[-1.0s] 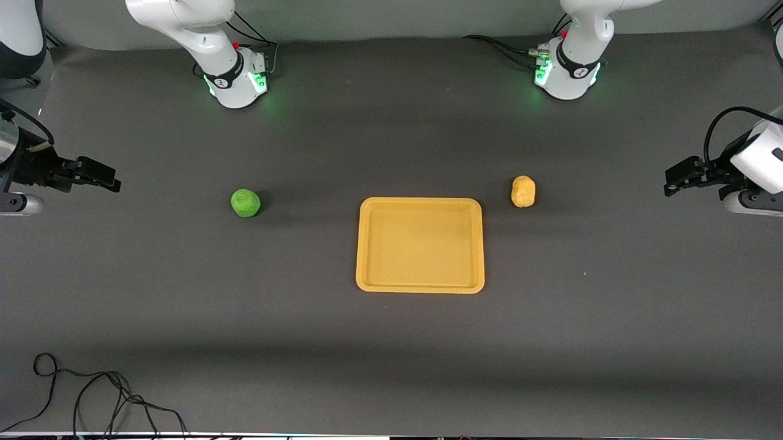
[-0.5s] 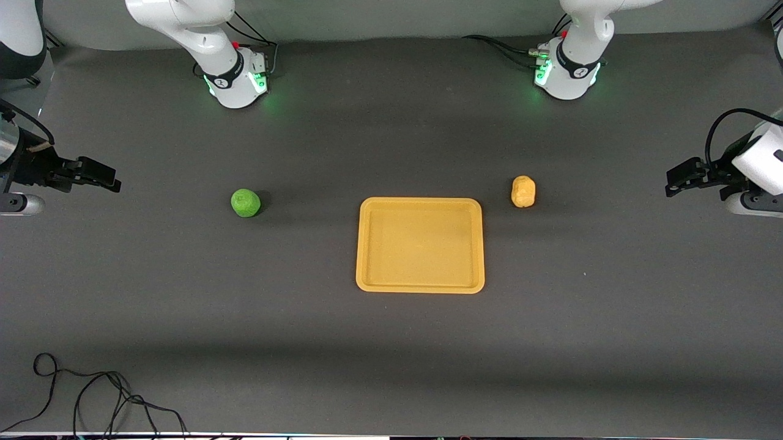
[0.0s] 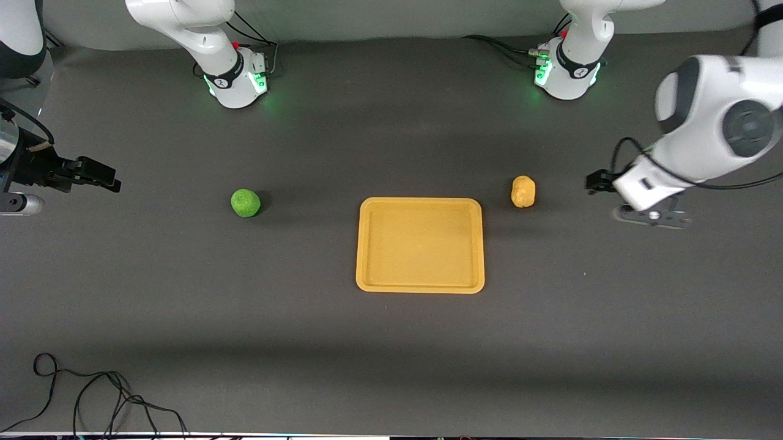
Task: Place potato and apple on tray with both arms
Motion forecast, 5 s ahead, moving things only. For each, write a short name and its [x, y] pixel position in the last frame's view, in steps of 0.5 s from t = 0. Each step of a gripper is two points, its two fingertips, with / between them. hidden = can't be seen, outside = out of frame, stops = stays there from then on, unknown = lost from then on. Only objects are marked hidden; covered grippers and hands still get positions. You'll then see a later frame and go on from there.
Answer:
yellow potato: [524, 192] [524, 192] [524, 192] [517, 196] [485, 211] [449, 219] hidden hidden hidden [464, 240] [464, 240]
robot's left gripper: [594, 193]/[634, 198] [533, 206]/[567, 212] [512, 198]/[542, 204] [516, 197]/[536, 200] [473, 225]/[494, 222] [445, 229]/[466, 225] [456, 240]/[477, 237] [455, 243]/[479, 241] [460, 244]/[493, 240] [572, 215]/[617, 213] [630, 187]/[677, 189]
robot's right gripper: [72, 188]/[117, 188] [70, 188]/[116, 188] [70, 188]/[115, 188] [70, 188]/[115, 188] [70, 187]/[116, 188] [89, 187]/[134, 187] [171, 169]/[214, 168] [170, 150]/[210, 150] [197, 187]/[231, 188] [221, 210]/[252, 210] [228, 210]/[258, 208]

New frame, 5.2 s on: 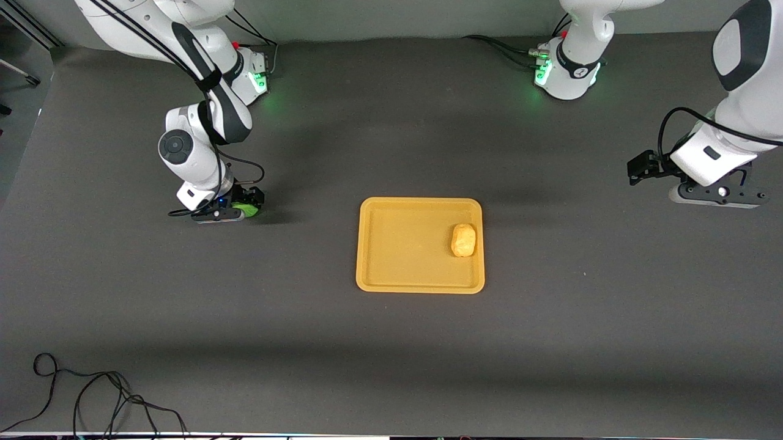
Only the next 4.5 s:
green apple: [246, 203] [226, 201] [206, 195] hidden hidden [415, 244] stops
robot's left gripper: [634, 183]/[682, 186] [651, 180]/[700, 184] [659, 166]/[709, 171] [658, 166]/[708, 171] stops
robot's right gripper: [230, 208]/[257, 206] [218, 207]/[241, 205] [172, 199]/[203, 196] [321, 199]/[353, 198] [397, 226]/[424, 228] [401, 250]/[424, 252] [397, 249]/[431, 252] [359, 210]/[401, 217] [251, 192]/[299, 198] [106, 192]/[151, 195]

